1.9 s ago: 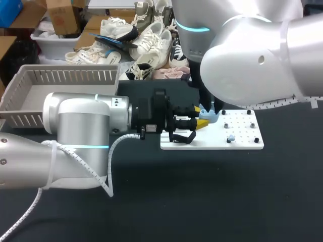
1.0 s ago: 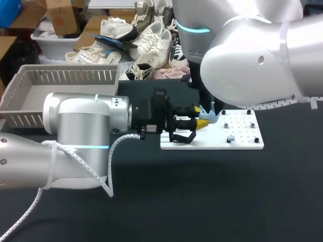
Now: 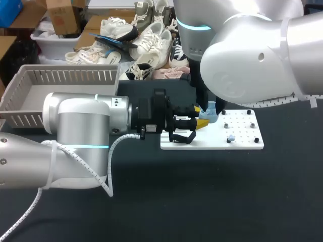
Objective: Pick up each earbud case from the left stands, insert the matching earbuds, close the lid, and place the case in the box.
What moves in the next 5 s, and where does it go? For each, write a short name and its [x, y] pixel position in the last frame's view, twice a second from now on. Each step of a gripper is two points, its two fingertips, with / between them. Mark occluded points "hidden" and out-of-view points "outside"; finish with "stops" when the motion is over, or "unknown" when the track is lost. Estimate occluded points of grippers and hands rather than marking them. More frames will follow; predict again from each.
light blue earbud case: [209, 112] [209, 112] [209, 112] [209, 112] [209, 112] [209, 112] [204, 107] [199, 106] stops
light blue earbud: [212, 111] [212, 111] [212, 111] [212, 111] [212, 111] [212, 111] [208, 106] [203, 105] stops
robot's left gripper: [206, 114]/[207, 121] [206, 114]/[207, 121] [206, 114]/[207, 121] [206, 114]/[207, 121] [206, 114]/[207, 121] [206, 114]/[207, 121] [201, 109]/[203, 116] [197, 108]/[198, 115] stops
robot's right gripper: [208, 110]/[219, 112] [218, 111]/[227, 112] [233, 125]/[244, 127] [243, 134]/[255, 136] [240, 138]/[252, 140] [234, 138]/[246, 141] [234, 138]/[244, 141] [231, 138]/[242, 141] [229, 139]/[239, 142] stops

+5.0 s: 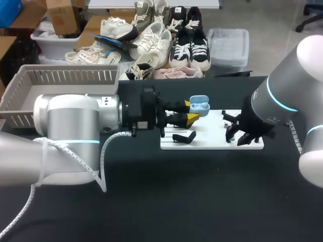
robot's right gripper: [229, 139]/[238, 143] [228, 139]/[236, 142] [229, 140]/[233, 142] [229, 136]/[234, 138] [233, 142]/[238, 143] [236, 148]/[241, 147] [239, 148]/[243, 146] [236, 145]/[240, 142] [229, 131]/[233, 128] [215, 121]/[219, 118] [201, 111]/[204, 108]

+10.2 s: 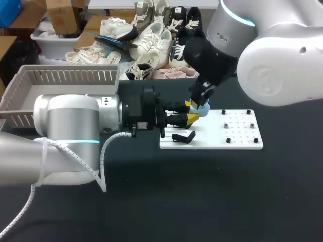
light blue earbud case: [199, 106] [199, 106] [200, 106] [200, 106] [200, 106] [200, 106] [200, 108] [200, 109] [196, 106] [170, 97] [122, 90]
robot's left gripper: [197, 108]/[198, 115] [197, 108]/[198, 115] [197, 108]/[198, 115] [197, 108]/[198, 115] [197, 108]/[198, 115] [197, 108]/[198, 115] [197, 108]/[198, 115] [197, 108]/[198, 115] [197, 108]/[198, 115] [168, 98]/[170, 105] [117, 87]/[119, 94]
robot's right gripper: [196, 106]/[199, 104] [195, 106]/[199, 103] [195, 106]/[199, 104] [194, 107]/[201, 101] [196, 91]/[205, 86] [200, 88]/[210, 84] [199, 94]/[207, 91] [203, 96]/[212, 93] [209, 93]/[218, 91] [220, 100]/[231, 98] [220, 102]/[231, 101]

